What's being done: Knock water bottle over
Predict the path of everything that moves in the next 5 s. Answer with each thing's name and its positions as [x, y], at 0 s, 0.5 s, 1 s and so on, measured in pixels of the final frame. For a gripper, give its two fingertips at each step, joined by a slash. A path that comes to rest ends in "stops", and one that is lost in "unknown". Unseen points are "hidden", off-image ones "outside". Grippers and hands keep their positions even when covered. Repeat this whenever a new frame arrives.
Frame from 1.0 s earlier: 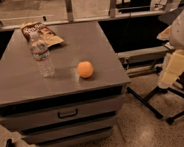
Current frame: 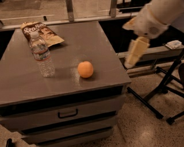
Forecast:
clear plastic water bottle: [42, 55] [42, 55] [42, 55] [42, 55] [42, 55] [42, 55] [42, 55] [41, 55] [39, 55] [45, 48] [65, 34]
robot gripper with yellow fingers: [128, 66]/[124, 27] [101, 56]/[92, 21] [88, 54]/[73, 20] [77, 55]/[60, 23] [68, 57]/[56, 27] [59, 59]/[52, 32] [52, 61]/[46, 34] [44, 64]/[39, 37] [30, 63]/[32, 40] [37, 54]/[38, 35] [59, 41]/[59, 23]

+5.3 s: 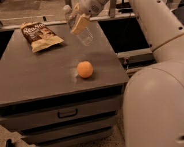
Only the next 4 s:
clear plastic water bottle: [79, 26] [81, 30] [84, 35] [85, 38] [90, 47] [89, 46] stops
robot gripper with yellow fingers: [73, 32]/[72, 14] [75, 37]/[74, 20] [77, 41]/[75, 26] [78, 45]/[76, 28] [81, 53]/[77, 20] [83, 52]/[79, 18] [85, 51]/[81, 17] [85, 51]/[82, 16] [88, 47]/[85, 11]

